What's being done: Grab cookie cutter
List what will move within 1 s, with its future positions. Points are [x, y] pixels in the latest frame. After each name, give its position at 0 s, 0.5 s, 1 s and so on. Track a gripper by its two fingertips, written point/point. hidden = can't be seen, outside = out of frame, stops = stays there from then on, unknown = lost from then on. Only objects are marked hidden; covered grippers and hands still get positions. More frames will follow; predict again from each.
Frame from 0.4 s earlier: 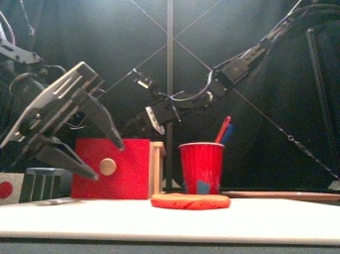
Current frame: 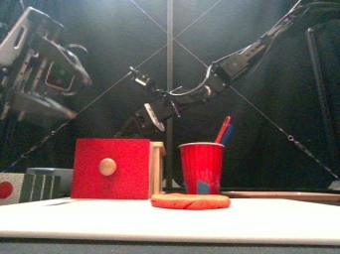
left gripper: [90, 84]/[75, 116] [85, 64]/[87, 79] [84, 82]/[85, 92]
right gripper: [111, 145]/[110, 143] [113, 127]/[110, 124] [120, 136]/[115, 133]

